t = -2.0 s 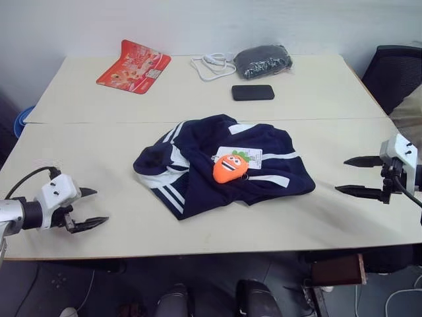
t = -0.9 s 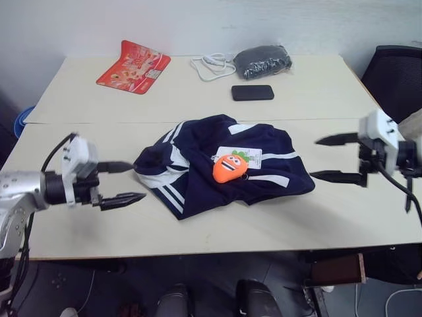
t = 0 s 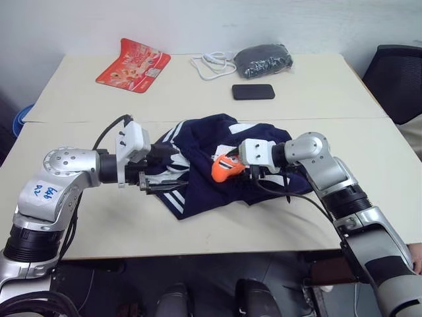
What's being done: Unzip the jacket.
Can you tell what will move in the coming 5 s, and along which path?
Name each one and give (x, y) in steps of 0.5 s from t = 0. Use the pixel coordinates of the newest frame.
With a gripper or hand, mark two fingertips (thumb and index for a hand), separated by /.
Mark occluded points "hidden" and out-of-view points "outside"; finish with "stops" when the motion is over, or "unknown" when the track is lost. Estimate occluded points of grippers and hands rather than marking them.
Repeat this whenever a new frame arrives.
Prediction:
navy jacket with white stripes: (224, 165) (224, 165) (224, 165) (224, 165) (224, 165) (224, 165) (224, 165) (224, 166) (225, 166) (225, 175) (223, 182)
orange carrot-shaped pouch: (229, 166) (243, 152) (405, 183) (394, 188) (389, 190) stops
white paper zipper tag: (239, 158) (239, 158) (239, 158) (239, 158) (239, 158) (239, 158) (239, 158) (241, 159) (242, 161) (244, 173) (242, 179)
left gripper: (180, 151)/(189, 183) (192, 153)/(200, 185) (228, 155)/(231, 190) (212, 154)/(217, 187) (175, 141)/(184, 172) (160, 143)/(173, 172) (160, 173)/(169, 202) (168, 187)/(173, 205) (175, 201)/(177, 209) (156, 217)/(156, 222) (150, 219)/(151, 229)
right gripper: (225, 156)/(228, 177) (235, 148)/(241, 157) (406, 172)/(408, 186) (389, 144)/(374, 162) (288, 133)/(282, 162) (239, 153)/(234, 178) (305, 164)/(298, 192) (308, 176)/(304, 194) (311, 188)/(310, 195) (318, 207)/(318, 212) (308, 201)/(309, 215)
human hand: (404, 264)/(412, 273) (404, 264)/(411, 273) (397, 265)/(405, 273) (396, 267)/(403, 276) (396, 272)/(403, 280) outside (398, 276)/(404, 285) (397, 274)/(403, 283) (395, 271)/(401, 280) stops

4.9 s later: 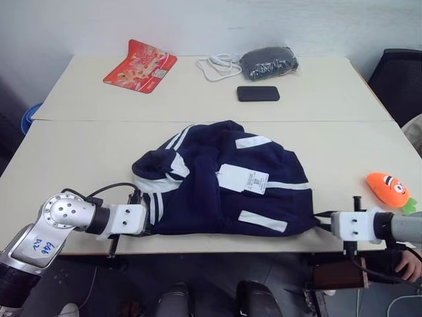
white paper zipper tag: (243, 179) (239, 179) (239, 179) (236, 178) (235, 178) (235, 178) (235, 178) (235, 178) (232, 178) (236, 178) (240, 178)
left gripper: (150, 225)/(150, 232) (149, 193)/(152, 217) (152, 167)/(155, 189) (161, 166)/(163, 187) (164, 162)/(166, 183) (164, 163)/(166, 184) (162, 164)/(164, 185) (162, 164)/(164, 185) (166, 163)/(169, 184) (170, 161)/(171, 182) (174, 158)/(174, 180)
right gripper: (313, 215)/(315, 225) (289, 147)/(284, 176) (215, 178)/(206, 192) (196, 183)/(190, 190) (234, 215)/(229, 221) (194, 171)/(189, 176) (208, 172)/(204, 177) (194, 178)/(189, 183) (199, 185)/(195, 190) (223, 171)/(218, 189) (246, 157)/(240, 188)
human hand: (396, 271)/(402, 279) (392, 267)/(399, 275) (398, 267)/(403, 277) (391, 265)/(398, 274) outside outside (393, 247)/(399, 252) (393, 247)/(398, 252) (388, 243)/(394, 248) (392, 248)/(397, 252) (395, 252)/(400, 256)

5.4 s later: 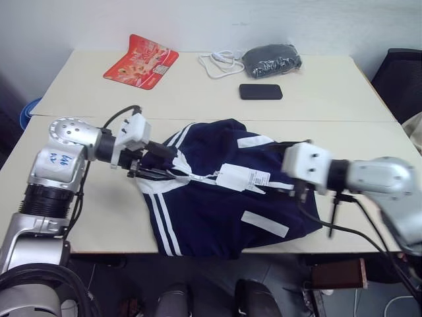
white paper zipper tag: (243, 178) (241, 178) (241, 178) (241, 178) (241, 178) (244, 177) (239, 167) (237, 167) (240, 165) (239, 163) (238, 161)
left gripper: (177, 156)/(176, 178) (188, 157)/(187, 179) (191, 157)/(189, 178) (191, 150)/(189, 172) (192, 140)/(190, 162) (194, 148)/(192, 169) (196, 146)/(194, 168) (198, 149)/(196, 171) (199, 149)/(197, 171) (200, 148)/(198, 170) (194, 154)/(193, 174)
right gripper: (265, 146)/(258, 188) (244, 170)/(243, 191) (244, 179)/(244, 194) (236, 180)/(235, 194) (231, 177)/(231, 192) (247, 178)/(246, 191) (245, 159)/(243, 173) (232, 161)/(228, 175) (234, 163)/(233, 177) (232, 161)/(233, 176) (229, 159)/(231, 174)

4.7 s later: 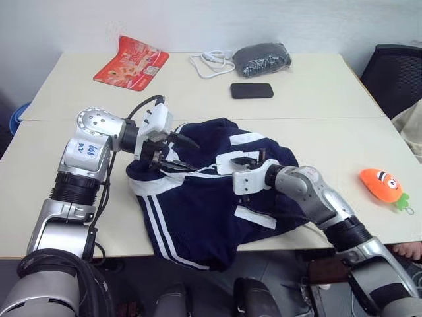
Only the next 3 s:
white paper zipper tag: (238, 162) (238, 160) (247, 169) (274, 165) (360, 159) (395, 145) (342, 178)
left gripper: (200, 147)/(198, 170) (191, 158)/(189, 178) (189, 162)/(189, 182) (190, 175)/(190, 181) (189, 178)/(189, 181) (188, 178)/(188, 181) (177, 151)/(177, 176)
right gripper: (230, 160)/(231, 176) (229, 159)/(231, 173) (239, 166)/(239, 171) (263, 155)/(262, 157) (356, 148)/(353, 150) (392, 135)/(389, 137) (355, 145)/(339, 162)
human hand: (393, 249)/(399, 255) (394, 251)/(401, 257) (395, 252)/(401, 258) (397, 255)/(403, 261) outside (398, 254)/(403, 260) (403, 248)/(409, 251)

